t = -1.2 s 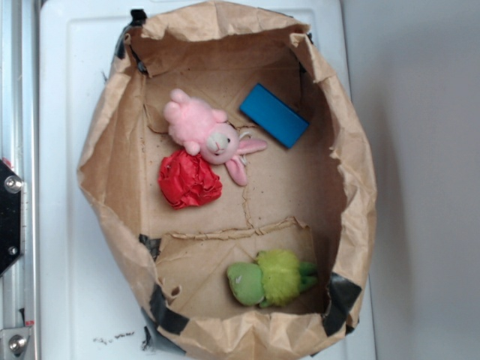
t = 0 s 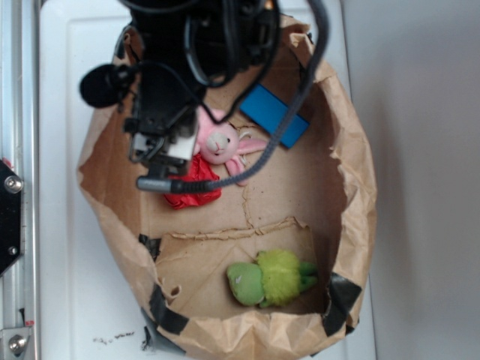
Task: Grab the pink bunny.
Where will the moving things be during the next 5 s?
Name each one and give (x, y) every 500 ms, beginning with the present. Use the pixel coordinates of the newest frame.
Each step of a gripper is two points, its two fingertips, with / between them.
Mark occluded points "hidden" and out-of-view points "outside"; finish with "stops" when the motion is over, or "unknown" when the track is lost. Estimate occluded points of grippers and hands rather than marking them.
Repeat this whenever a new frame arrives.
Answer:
pink plush bunny: (208, 134) (208, 134) (208, 134) (208, 134) (208, 134) (208, 134) (208, 134) (208, 133) (208, 130) (197, 137) (195, 142)
red crumpled paper ball: (189, 180) (189, 180) (189, 180) (189, 180) (189, 180) (189, 181) (188, 182) (188, 182) (187, 180) (183, 187) (185, 193)
black robot gripper: (179, 101)/(223, 110) (189, 118)/(231, 135) (199, 137)/(240, 158) (186, 143)/(227, 165) (167, 142)/(205, 168) (168, 129)/(208, 154) (170, 116)/(210, 139) (171, 106)/(212, 127) (173, 112)/(213, 125) (168, 131)/(207, 118) (163, 138)/(201, 118)

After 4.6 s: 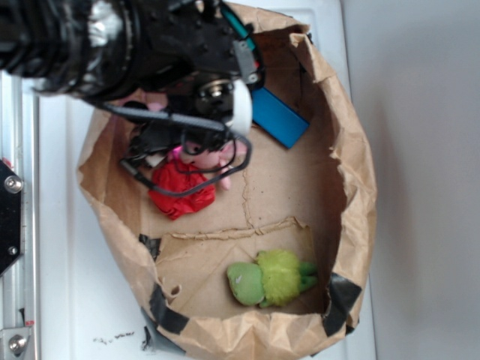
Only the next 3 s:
pink plush bunny: (195, 138) (195, 144) (196, 143) (199, 145) (202, 150) (208, 152) (214, 150)
red crumpled paper ball: (182, 189) (185, 194) (184, 193) (184, 195) (183, 201) (178, 198) (175, 193)
black robot gripper: (167, 135)/(205, 117) (162, 139)/(200, 118) (167, 139)/(196, 120) (174, 141)/(197, 122) (176, 145)/(197, 126) (175, 143)/(197, 122) (175, 138)/(198, 116)

